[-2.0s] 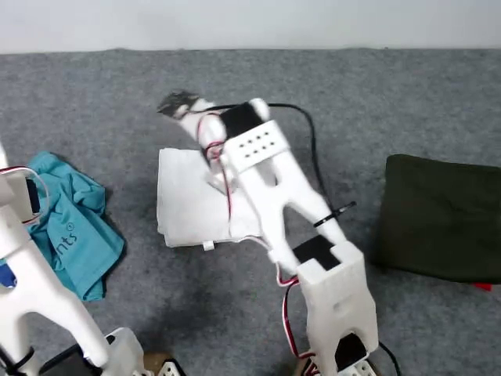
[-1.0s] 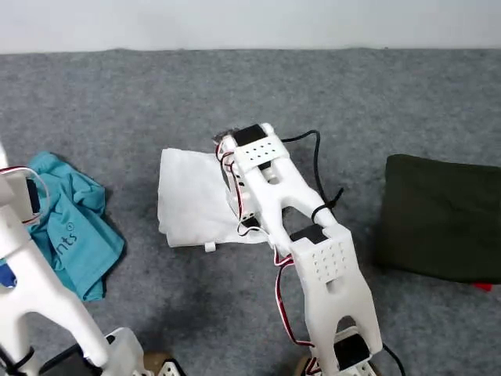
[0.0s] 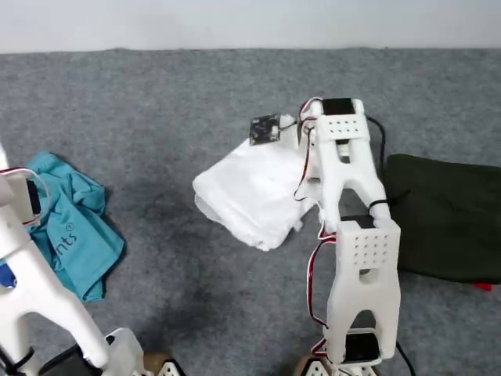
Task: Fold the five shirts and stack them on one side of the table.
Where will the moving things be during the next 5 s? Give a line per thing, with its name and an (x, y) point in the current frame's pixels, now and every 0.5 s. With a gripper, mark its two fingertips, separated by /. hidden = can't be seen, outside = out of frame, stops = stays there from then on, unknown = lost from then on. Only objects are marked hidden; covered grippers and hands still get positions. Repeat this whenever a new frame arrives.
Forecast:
white folded shirt: (261, 192) (258, 186) (256, 183) (256, 183) (254, 182) (267, 191) (333, 197) (403, 200) (435, 201) (442, 209) (442, 210)
right gripper: (322, 201)/(322, 193) (309, 186)/(319, 170) (289, 173)/(313, 161) (264, 166)/(298, 174) (264, 175)/(278, 180) (278, 182)/(287, 183) (340, 181)/(348, 180) (407, 179)/(415, 176) (449, 182)/(457, 179) (475, 190)/(483, 186) (479, 193)/(490, 186)

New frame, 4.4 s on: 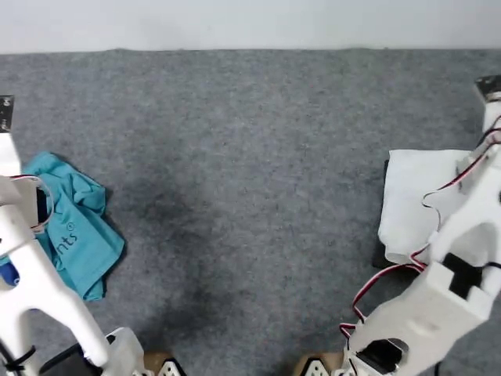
left gripper: (44, 230)/(36, 230) (44, 230)/(36, 230) (44, 231)/(37, 231) (45, 231)/(37, 231) (45, 231)/(37, 231) (45, 231)/(37, 231) (46, 232)/(37, 232) (50, 236)/(40, 235) (81, 253)/(53, 251) (118, 253)/(75, 246) (94, 232)/(80, 229)
right gripper: (474, 190)/(482, 186) (478, 192)/(488, 186) (482, 195)/(495, 186) (480, 198)/(495, 187) (450, 202)/(473, 190) (421, 205)/(450, 193) (404, 217)/(431, 207) (391, 233)/(413, 225) (391, 260)/(404, 258) (391, 265)/(403, 263) (391, 266)/(402, 264)

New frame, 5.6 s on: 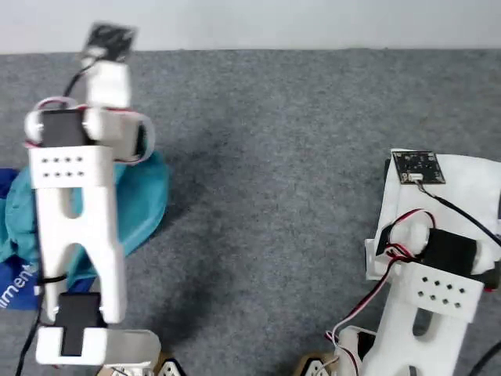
teal printed shirt: (81, 211) (160, 208) (172, 208) (180, 208) (180, 208) (180, 208) (180, 208) (180, 208) (183, 207) (191, 211) (205, 208)
left gripper: (125, 163)/(119, 161) (258, 150)/(252, 147) (264, 114)/(239, 108) (208, 106)/(178, 100) (103, 147)/(83, 146) (68, 198)/(44, 203) (39, 232)/(15, 240) (19, 241)/(5, 248) (12, 244)/(1, 251) (12, 244)/(1, 251) (36, 237)/(13, 245)
right gripper: (391, 266)/(402, 264) (391, 266)/(402, 264) (384, 266)/(396, 263) (367, 268)/(379, 264) (322, 273)/(334, 263) (258, 278)/(271, 259) (218, 278)/(231, 254) (216, 271)/(226, 249) (242, 262)/(245, 254) (296, 279)/(298, 270) (344, 216)/(348, 208)

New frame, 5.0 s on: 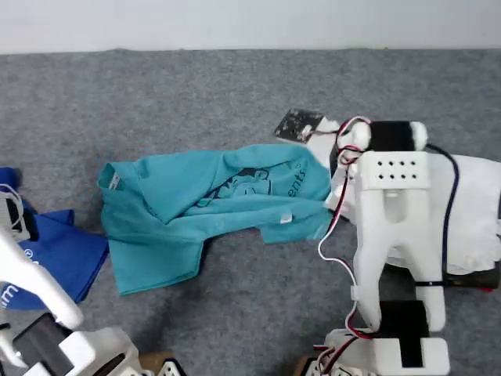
teal printed shirt: (205, 208) (205, 208) (205, 207) (207, 207) (220, 211) (219, 211) (219, 217) (219, 215) (218, 213) (217, 211) (216, 208)
left gripper: (36, 237)/(13, 245) (93, 261)/(58, 257) (143, 288)/(112, 267) (136, 283)/(122, 273) (122, 253)/(115, 249) (104, 231)/(97, 228) (85, 237)/(78, 235) stops
right gripper: (344, 216)/(348, 208) (343, 217)/(347, 209) (343, 216)/(347, 206) (345, 217)/(354, 199) (352, 225)/(369, 202) (327, 240)/(343, 219) (302, 244)/(318, 223) (295, 242)/(309, 221) (289, 240)/(299, 219) (283, 235)/(292, 214) (281, 218)/(294, 198)

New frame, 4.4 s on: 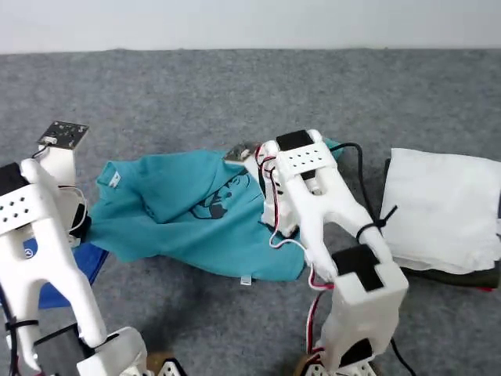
teal printed shirt: (218, 211) (216, 209) (215, 206) (215, 204) (215, 204) (215, 204) (215, 204) (211, 191) (217, 170) (226, 147) (223, 158)
left gripper: (85, 237)/(78, 235) (85, 237)/(78, 235) (85, 237)/(78, 235) (88, 237)/(81, 234) (96, 235)/(89, 232) (99, 235)/(92, 233) (99, 235)/(92, 233) (88, 209)/(80, 207) (60, 154)/(52, 153) (29, 93)/(20, 94) (2, 110)/(0, 114)
right gripper: (283, 238)/(291, 218) (282, 221)/(293, 201) (280, 204)/(295, 185) (276, 212)/(292, 191) (269, 257)/(281, 231) (267, 274)/(274, 250) (266, 268)/(270, 257) (276, 237)/(279, 230) (329, 180)/(338, 171) (394, 117)/(407, 107) (443, 105)/(472, 89)

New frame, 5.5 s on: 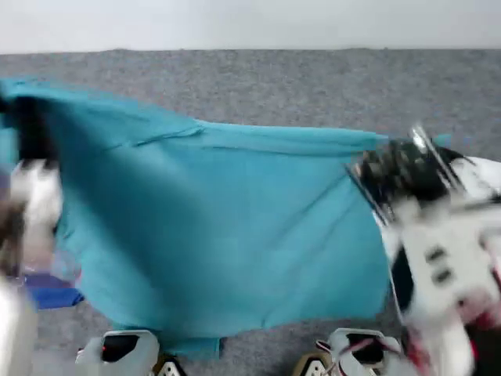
teal printed shirt: (215, 216) (237, 210) (236, 206) (234, 203) (233, 209) (232, 227) (232, 229) stops
left gripper: (31, 97)/(17, 100) (127, 97)/(118, 94) (135, 103)/(127, 100) (144, 110)/(136, 106) (148, 149)/(141, 145) (149, 238)/(142, 233) (153, 274)/(146, 250) (156, 302)/(149, 265) (159, 298)/(152, 268) (162, 294)/(156, 271) (157, 298)/(149, 277)
right gripper: (399, 150)/(415, 144) (357, 160)/(366, 154) (350, 154)/(358, 148) (343, 148)/(350, 142) (340, 167)/(346, 161) (343, 219)/(347, 211) (346, 222)/(350, 215) (350, 225)/(354, 217) (353, 225)/(361, 210) (357, 224)/(368, 204) (359, 221)/(373, 198)

